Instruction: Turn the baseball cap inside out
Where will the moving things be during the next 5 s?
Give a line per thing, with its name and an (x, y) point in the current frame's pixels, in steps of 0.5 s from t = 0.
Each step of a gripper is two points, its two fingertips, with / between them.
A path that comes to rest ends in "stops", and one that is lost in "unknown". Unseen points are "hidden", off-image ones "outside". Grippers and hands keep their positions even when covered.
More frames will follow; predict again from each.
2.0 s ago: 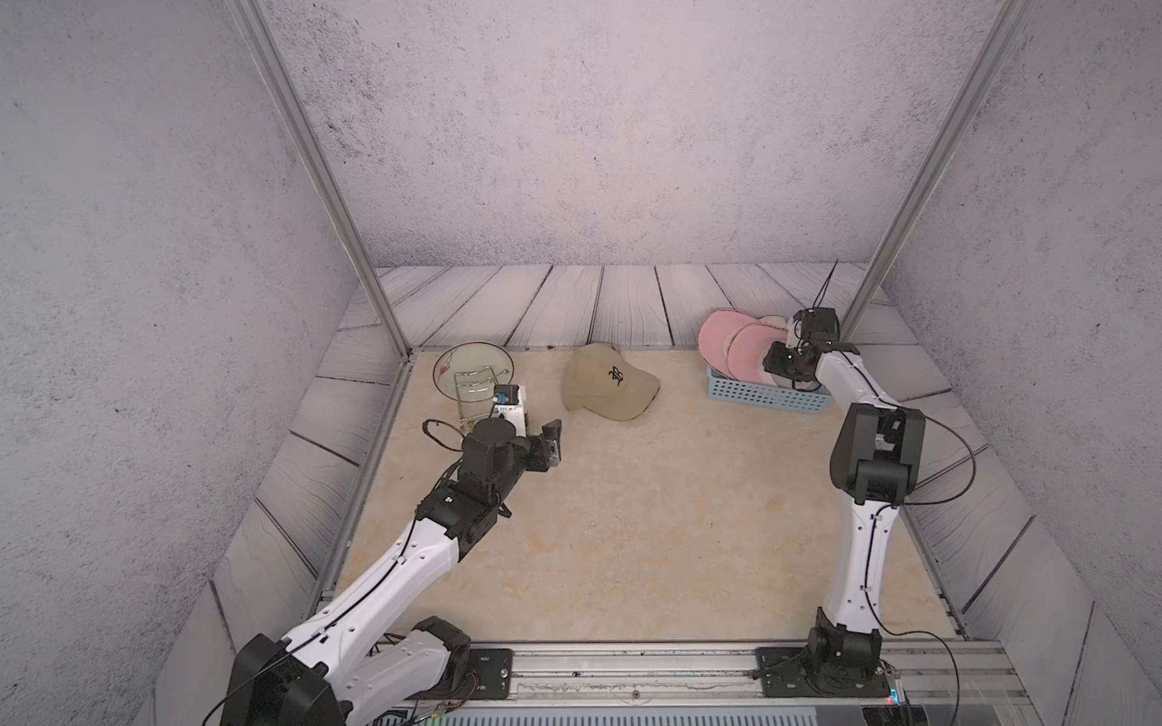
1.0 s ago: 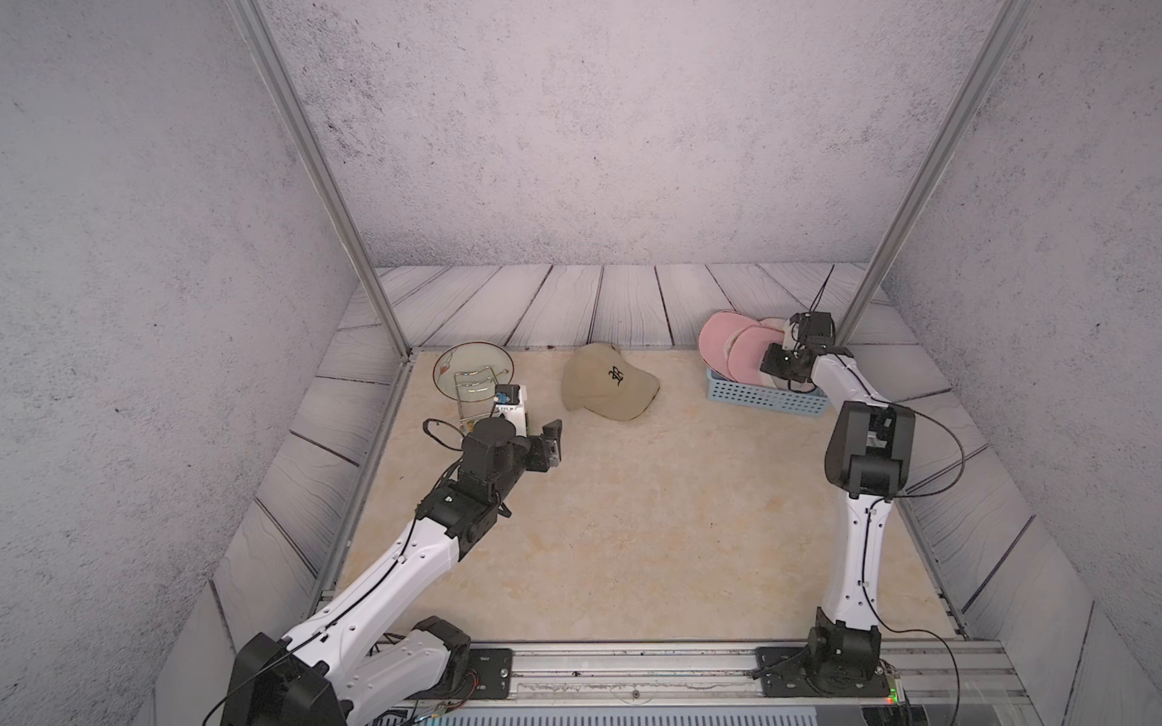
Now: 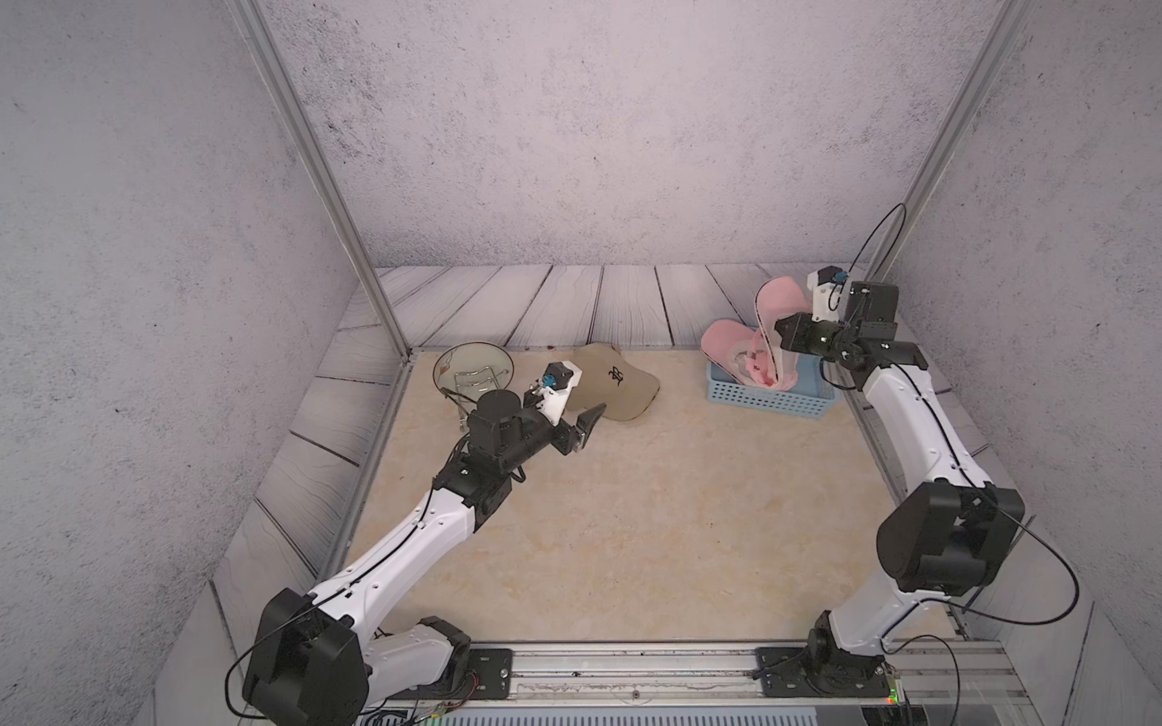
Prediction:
pink baseball cap with white logo: (781, 332) (727, 391) (688, 436) (676, 451) (679, 457) (671, 444) (656, 425) (658, 417) (654, 438) (654, 473) (652, 487)
robot's left gripper: (574, 383)/(604, 406) (621, 371)/(632, 418) (667, 404)/(660, 453) (675, 411)/(666, 459) (669, 436)/(663, 458) (659, 456)/(659, 459) (629, 420)/(631, 421) (643, 416)/(645, 416) (636, 429)/(638, 429) (631, 472)/(633, 472) (627, 475)/(629, 474)
robot's right gripper: (774, 324)/(774, 324) (729, 380)/(729, 380) (689, 422)/(689, 422) (674, 436)/(674, 436) (673, 440)/(673, 440) (675, 428)/(691, 422) (684, 430)/(702, 420) (656, 444)/(672, 438) (666, 439)/(687, 437) (660, 469)/(678, 467) (658, 486)/(676, 483)

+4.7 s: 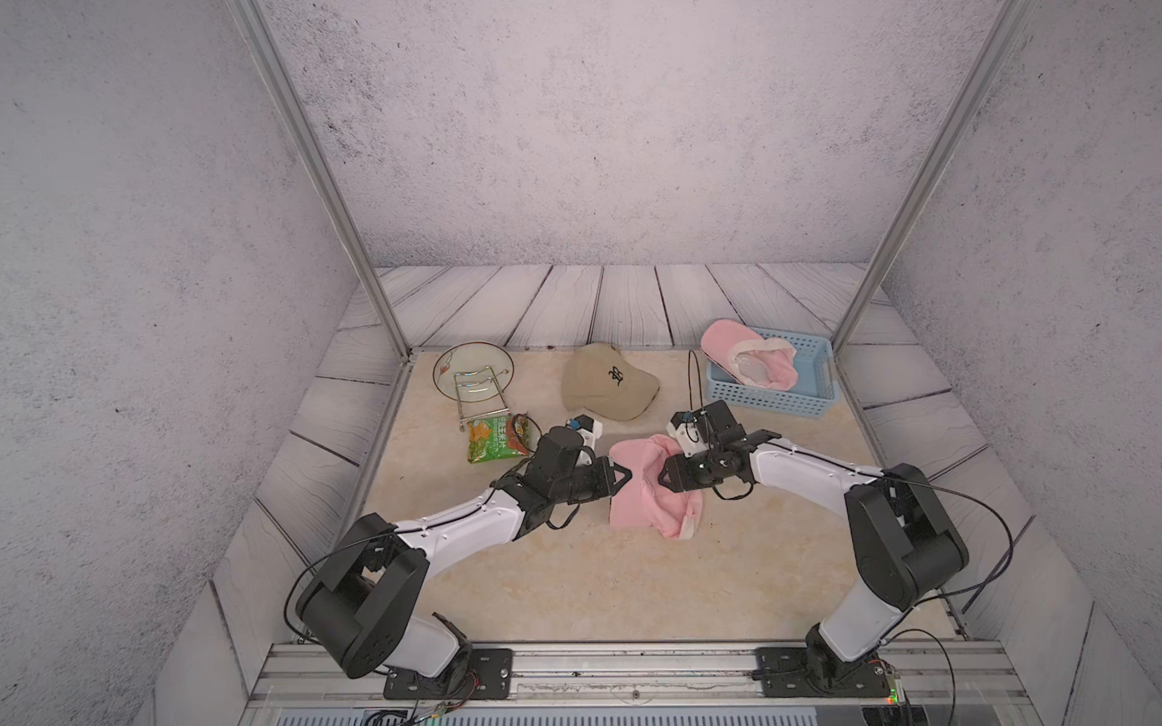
pink baseball cap with white logo: (654, 486) (650, 488) (645, 487) (637, 485) stops
robot's left gripper: (628, 475)/(630, 474) (627, 475)/(629, 474) (622, 473)/(624, 472) (604, 473)/(606, 472) stops
robot's right gripper: (658, 481)/(675, 479) (654, 492)/(673, 487) (655, 488)/(657, 488) (654, 485)/(654, 485) (678, 468)/(681, 468) (645, 481)/(660, 478) (677, 470)/(679, 470) (692, 469)/(712, 465) (691, 454)/(713, 449) (645, 484)/(659, 474) (652, 490)/(670, 483)

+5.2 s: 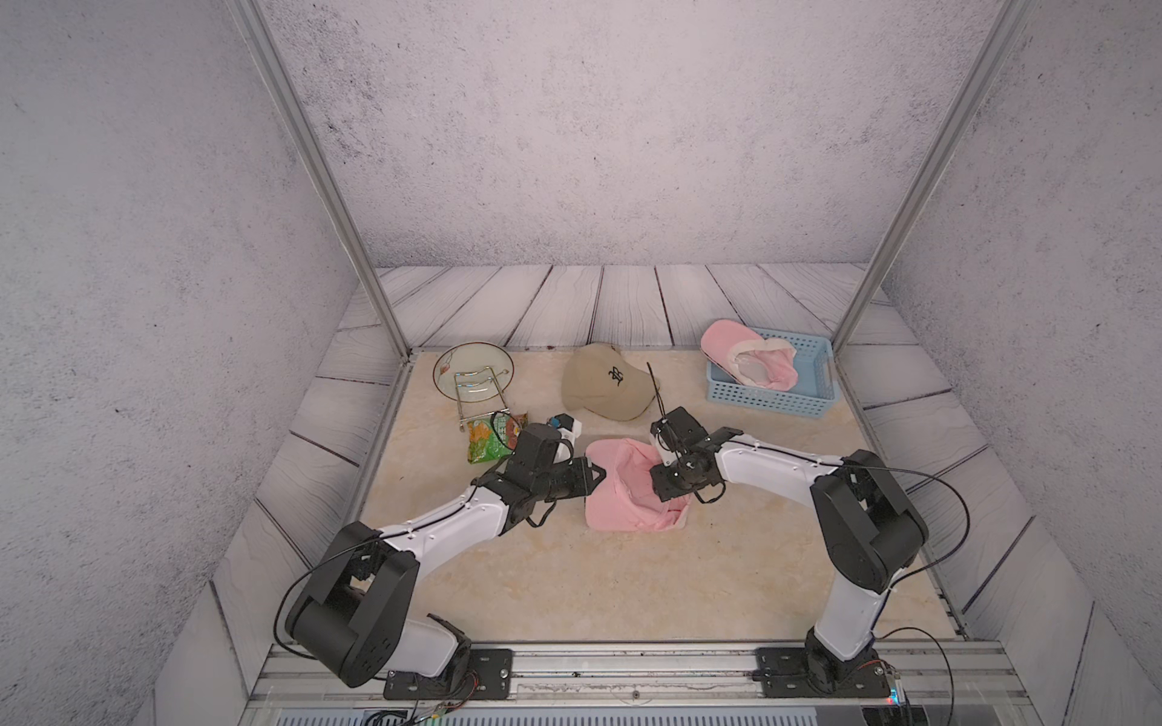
pink baseball cap with white logo: (634, 486) (632, 486) (629, 477) (628, 467) (606, 453) (612, 448) (617, 450) (617, 453) (616, 456) (614, 463) (612, 470)
robot's left gripper: (601, 474)/(603, 474) (599, 474)/(601, 474) (585, 469)/(587, 469) (595, 462)/(597, 462) (570, 436)/(571, 434) (575, 444)/(575, 441) (581, 442)/(581, 439) (551, 434)/(571, 410) (568, 412)/(606, 440) (618, 450)/(623, 458) (612, 443)/(613, 446)
robot's right gripper: (655, 489)/(675, 483) (654, 490)/(657, 489) (666, 465)/(668, 465) (687, 463)/(693, 465) (660, 484)/(674, 465) (629, 497)/(643, 463) (618, 472)/(627, 455) (634, 443)/(636, 441) (651, 452)/(652, 450) (653, 468)/(654, 466) (649, 471)/(655, 458)

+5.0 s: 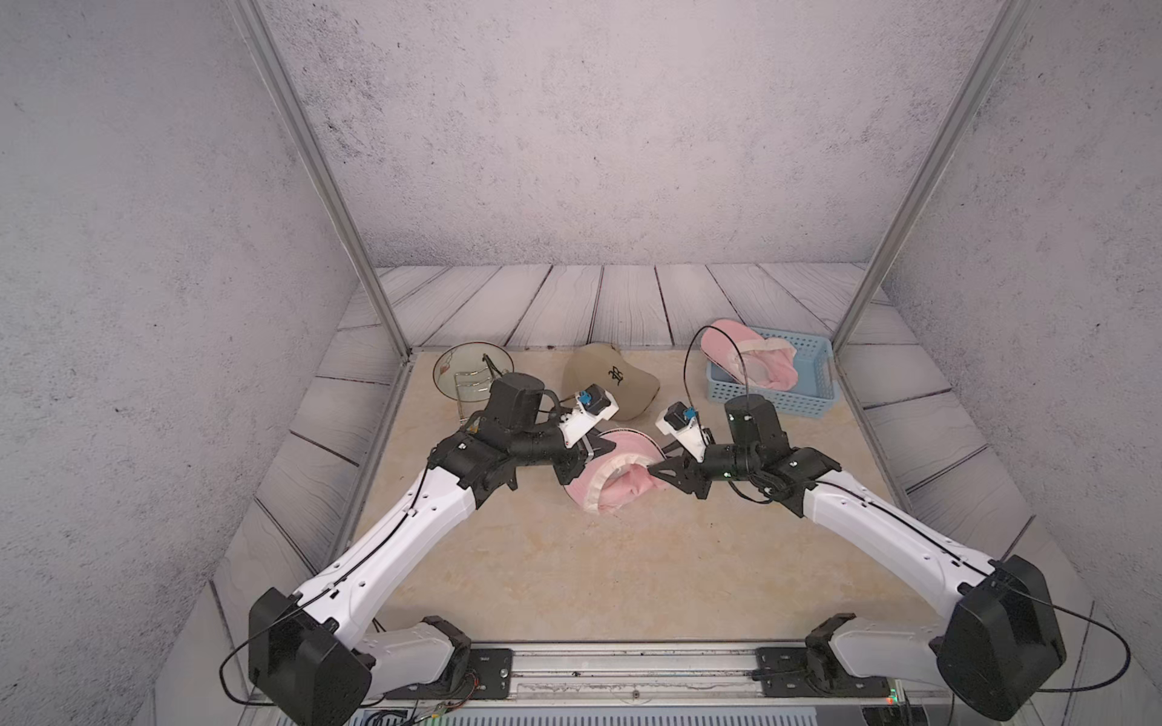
pink baseball cap with white logo: (612, 470) (608, 466) (609, 461) (614, 453) (625, 443) (627, 453) (622, 455) (610, 436) (614, 427) (618, 433) (628, 444)
robot's left gripper: (612, 443)/(613, 446) (600, 436)/(602, 439) (605, 436)/(607, 439) (603, 421)/(605, 423) (594, 411)/(596, 412) (595, 414)/(597, 414) (594, 426)/(597, 427) (564, 420)/(566, 418) (567, 419)/(569, 417) (570, 408)/(572, 407) (599, 411)/(601, 413)
robot's right gripper: (649, 471)/(655, 458) (647, 486)/(651, 470) (645, 487)/(646, 481) (663, 434)/(664, 434) (686, 436)/(691, 435) (678, 455)/(699, 450) (684, 453)/(706, 439) (650, 500)/(661, 470) (644, 488)/(658, 460) (645, 483)/(645, 482) (636, 521)/(637, 515)

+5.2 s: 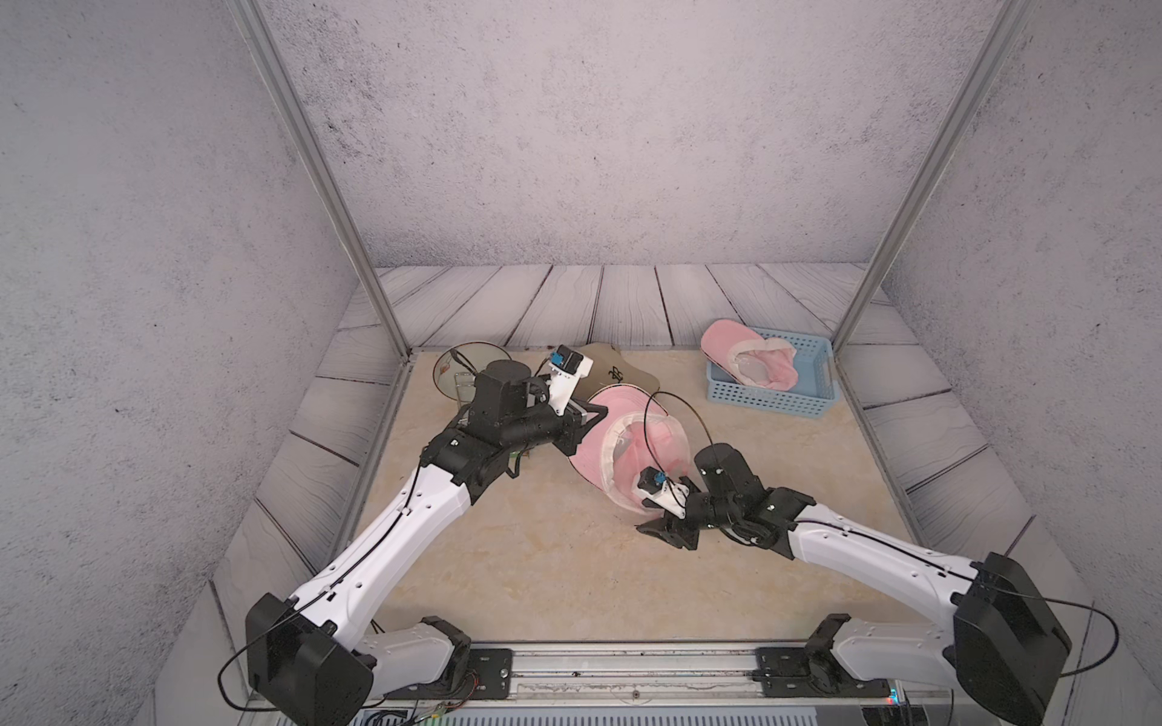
pink baseball cap with white logo: (632, 448) (645, 459) (652, 461) (650, 458) (650, 457) (647, 462) (636, 466) (637, 459) stops
robot's left gripper: (603, 409)/(605, 411) (618, 417)/(620, 418) (628, 413)/(629, 413) (624, 415)/(625, 415) stops
robot's right gripper: (638, 529)/(644, 505) (646, 459)/(650, 453) (636, 446)/(636, 446) (663, 437)/(667, 435) (688, 460)/(694, 457) (637, 476)/(640, 472) (629, 486)/(632, 482) (660, 491)/(662, 490) (653, 485)/(656, 482) (627, 498)/(629, 496) (633, 518)/(635, 517)

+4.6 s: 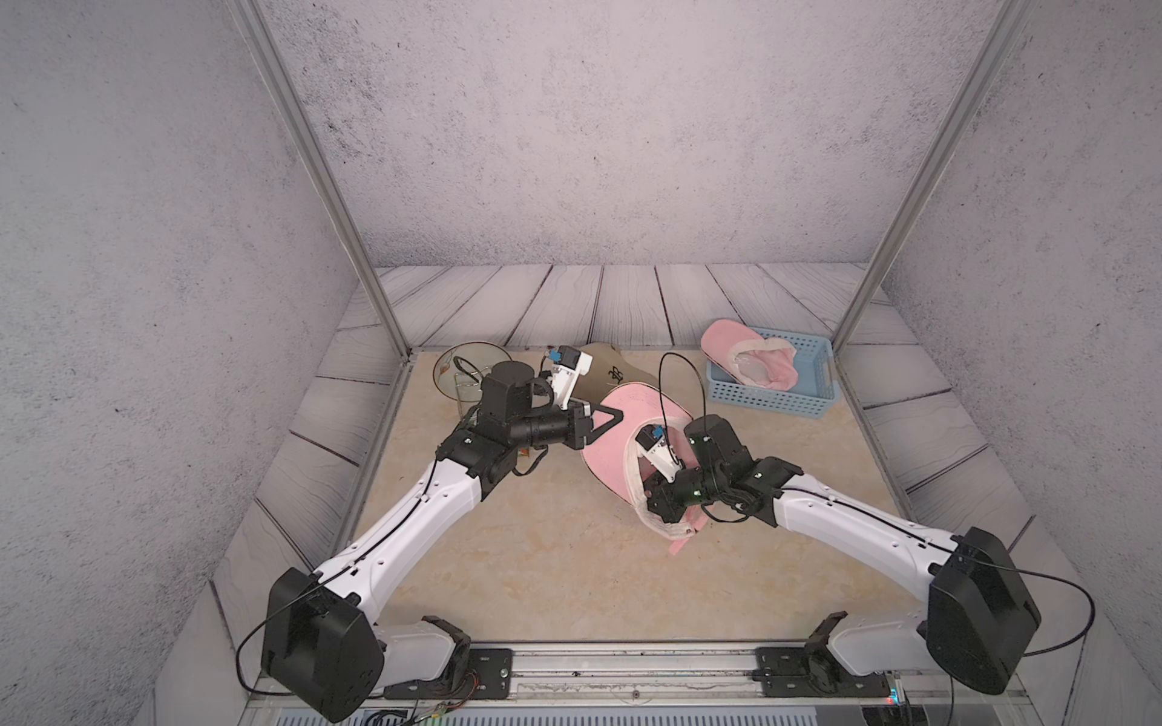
pink baseball cap with white logo: (646, 459) (645, 458) (642, 462) (636, 458) (638, 444) (637, 447) (619, 406) (614, 395) (613, 391) (617, 388) (611, 402)
robot's right gripper: (627, 502)/(628, 500) (640, 513)/(643, 510) (643, 466)/(659, 451) (636, 491)/(648, 466) (629, 504)/(638, 473) (635, 464)/(652, 440) (654, 415)/(670, 408) (652, 408)/(665, 412) (651, 406)/(664, 412) (646, 405)/(659, 413) (646, 414)/(655, 421)

